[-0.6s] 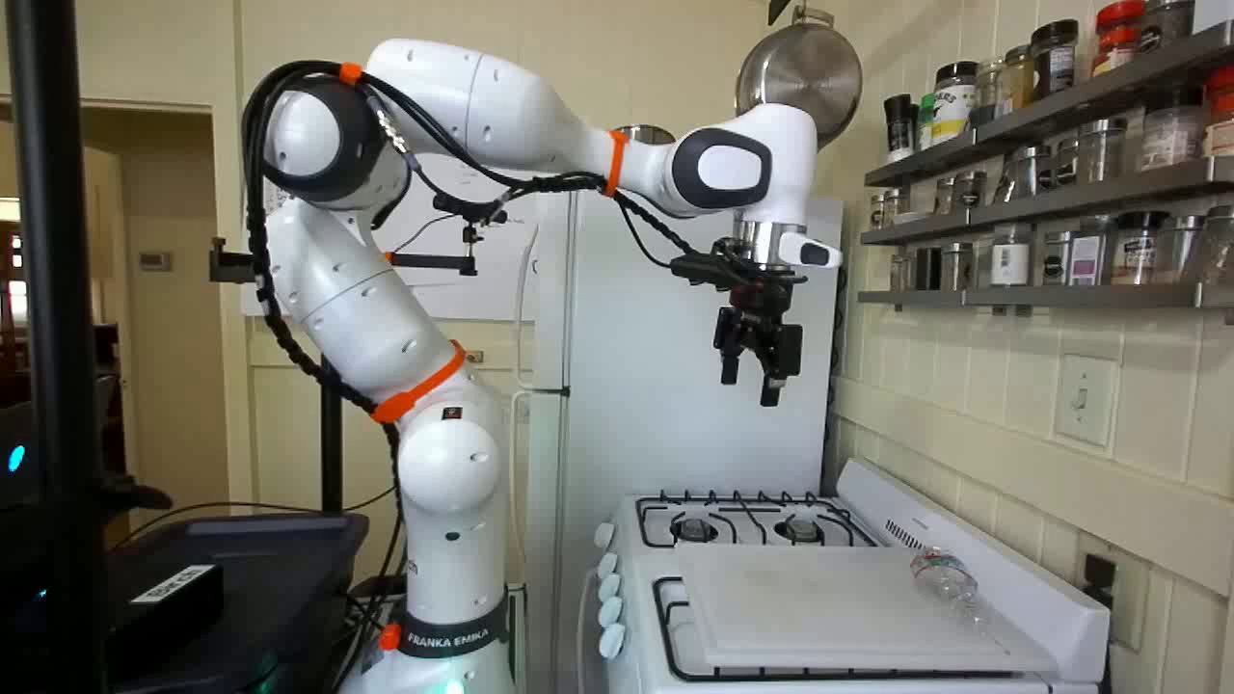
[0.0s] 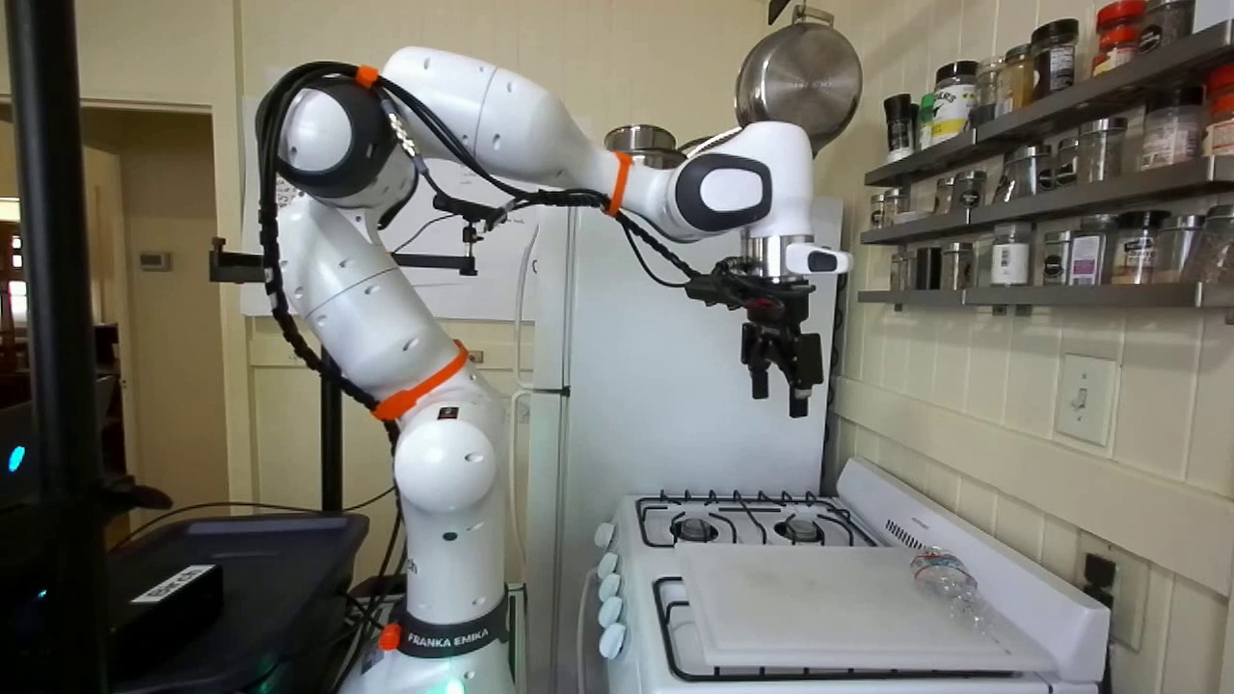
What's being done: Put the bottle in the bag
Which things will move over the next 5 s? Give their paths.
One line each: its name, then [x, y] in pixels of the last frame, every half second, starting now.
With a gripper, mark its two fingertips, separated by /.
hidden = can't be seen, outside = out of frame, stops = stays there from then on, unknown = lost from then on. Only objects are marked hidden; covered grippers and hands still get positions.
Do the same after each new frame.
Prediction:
clear plastic bottle: [953, 588] [953, 588] [953, 588] [953, 588] [953, 588] [953, 588] [953, 588] [953, 588] [953, 588] [954, 585] [985, 584]
gripper: [798, 418]/[762, 402] [833, 474]/[795, 454] [833, 490]/[792, 465] [845, 503]/[799, 479] [889, 528]/[833, 508] [904, 539]/[845, 519] [941, 547]/[878, 535] [959, 564]/[893, 556] [971, 581]/[904, 575] [971, 599]/[935, 597] [978, 590]/[972, 589]

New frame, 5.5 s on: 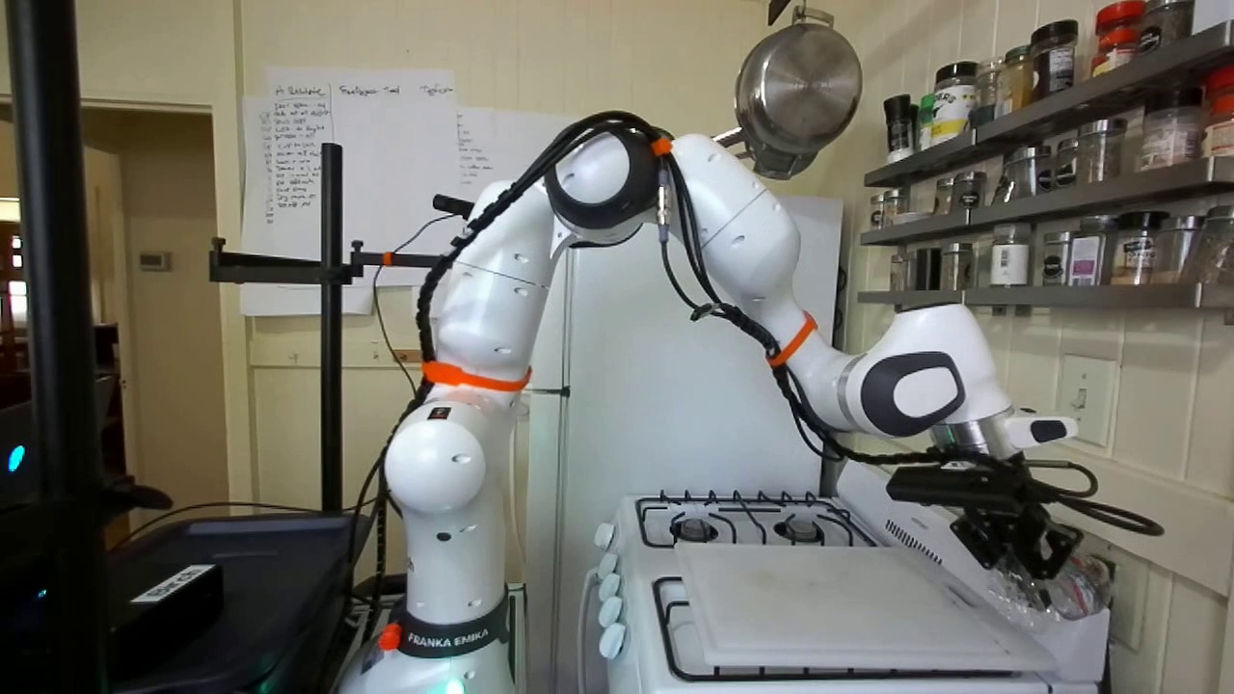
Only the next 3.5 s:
clear plastic bottle: [1047, 588] [1025, 648] hidden hidden hidden hidden hidden hidden
gripper: [1042, 607]/[1037, 606] [1013, 661]/[1008, 659] outside outside outside outside outside/[1034, 677] [1127, 678]/[1038, 626]

